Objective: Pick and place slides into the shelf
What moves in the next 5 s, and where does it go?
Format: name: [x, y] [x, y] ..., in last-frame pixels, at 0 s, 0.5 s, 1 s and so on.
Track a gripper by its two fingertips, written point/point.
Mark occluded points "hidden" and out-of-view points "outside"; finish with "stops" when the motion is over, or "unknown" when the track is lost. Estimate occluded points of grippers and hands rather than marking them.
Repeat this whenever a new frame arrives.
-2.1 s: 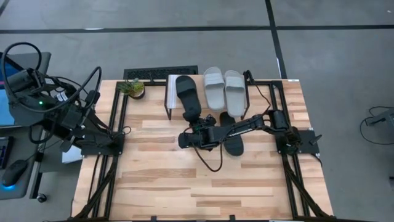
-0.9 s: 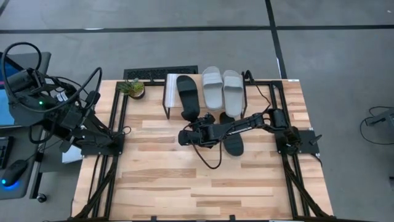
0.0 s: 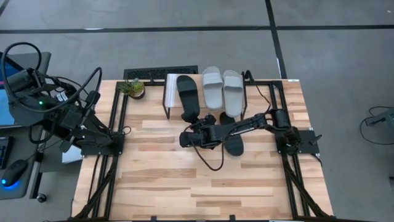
robot's left gripper: [111, 132]/[109, 137] [111, 132]/[109, 137] [111, 132]/[109, 137] [111, 132]/[109, 137] [107, 140]/[104, 144] [122, 115]/[122, 120] [130, 84]/[132, 87] [134, 82]/[137, 83] [166, 85]/[168, 85] [169, 79]/[169, 79] [166, 85]/[166, 85]
robot's right gripper: [189, 108]/[193, 113] [189, 108]/[194, 113] [189, 112]/[193, 117] [188, 118]/[193, 123] [195, 113]/[199, 112] [226, 91]/[226, 91] [234, 76]/[234, 76] [242, 62]/[242, 62] [262, 46]/[262, 46] [260, 49]/[260, 49] [260, 52]/[260, 52]

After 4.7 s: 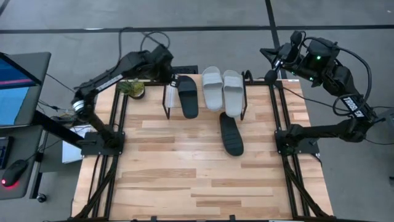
black slide sandal: [188, 97] [188, 97] [188, 97] [188, 97] [188, 97] [191, 97] [194, 97] [197, 97] [200, 97] stops
white slide sandal: [212, 88] [212, 88] [212, 88] [212, 88] [212, 88] [213, 88] [214, 88] [216, 88] [219, 88] stops
wooden shelf with black legs: [205, 93] [205, 93] [205, 93] [205, 93] [205, 93] [205, 93] [207, 93] [209, 93] [212, 93] stops
robot's left gripper: [171, 80]/[171, 80] [169, 87]/[169, 87] [171, 89]/[171, 89] [173, 88]/[173, 88] [173, 90]/[173, 90] [179, 91]/[179, 91] [182, 93]/[182, 93] [186, 92]/[186, 92] [190, 92]/[190, 92] [190, 90]/[190, 90] [184, 83]/[184, 83]

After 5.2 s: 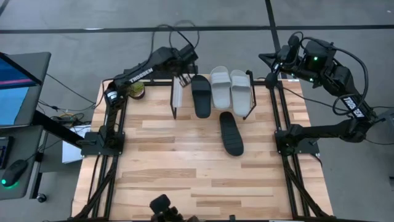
robot's left gripper: [179, 70]/[179, 70] [167, 32]/[167, 32] [163, 57]/[163, 57] [162, 76]/[162, 76] [158, 83]/[158, 83] [154, 93]/[154, 93] [151, 101]/[151, 101] [147, 103]/[147, 103] stops
robot's right gripper: [259, 55]/[259, 55] [252, 64]/[252, 64] [248, 91]/[248, 91] [248, 120]/[248, 120] [259, 136]/[259, 136] [249, 152]/[249, 152] [244, 156]/[245, 156] [239, 153]/[245, 154] [236, 155]/[242, 156] [235, 151]/[241, 152] [234, 148]/[241, 149]

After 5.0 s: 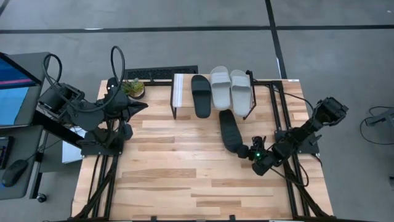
black slide sandal: [231, 131] [227, 129] [226, 135] [225, 144] [225, 153] [221, 153] [216, 151] [210, 146] [209, 144] stops
robot's left gripper: [147, 106]/[147, 106] [147, 107]/[147, 107] [148, 108]/[148, 108] [149, 112]/[149, 112] [156, 122]/[156, 122] [160, 129]/[160, 129] [164, 127]/[164, 127] [157, 126]/[157, 126] [155, 125]/[155, 125] [166, 126]/[164, 135] [176, 129]/[173, 138]
robot's right gripper: [234, 148]/[241, 149] [237, 146]/[237, 146] [236, 154]/[236, 154] [239, 167]/[239, 167] [246, 168]/[246, 168] [255, 162]/[255, 162] [245, 156]/[245, 156] [237, 145]/[237, 145] stops

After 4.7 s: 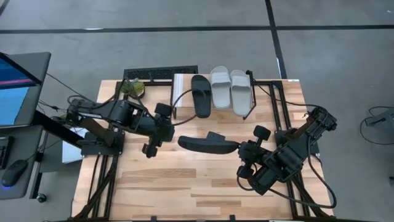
black slide sandal: [209, 144] [208, 141] [206, 140] [206, 141] [205, 143] [204, 142] [202, 139] [201, 137] [201, 134] [192, 105] [178, 71]
robot's left gripper: [171, 129]/[168, 138] [178, 130]/[175, 139] [179, 134]/[175, 142] [178, 133]/[175, 142] [178, 134]/[175, 143] [178, 136]/[175, 145] [179, 136]/[176, 145] [177, 142]/[177, 144] [177, 138]/[176, 140] [170, 115]/[170, 117] [159, 90]/[160, 92]
robot's right gripper: [237, 144]/[237, 144] [236, 142]/[236, 142] [235, 138]/[235, 138] [235, 141]/[235, 141] [234, 142]/[234, 142] [233, 140]/[233, 140] [232, 137]/[232, 137] [232, 136]/[232, 136] [228, 135]/[232, 127] [231, 139]/[237, 123] [232, 129]/[239, 114]

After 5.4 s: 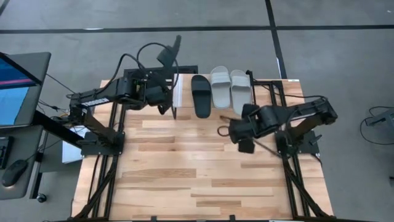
black slide sandal: [167, 60] [181, 72] [169, 61] [156, 48] [151, 54] [152, 76] [154, 98] [180, 73] [180, 43] [180, 58] [174, 70]
robot's left gripper: [157, 86]/[159, 87] [167, 96]/[168, 98] [163, 79]/[164, 80] [146, 65]/[148, 66] [142, 92]/[143, 94] [133, 140]/[131, 143] [136, 124]/[138, 127] [167, 89]/[169, 92] [162, 56]/[164, 57] [159, 76]/[161, 77] [160, 93]/[161, 94]
robot's right gripper: [240, 137]/[242, 122] [263, 149]/[260, 134] [264, 153]/[262, 139] [255, 159]/[257, 145] [252, 166]/[256, 152] [247, 171]/[251, 157] [252, 171]/[254, 157] stops

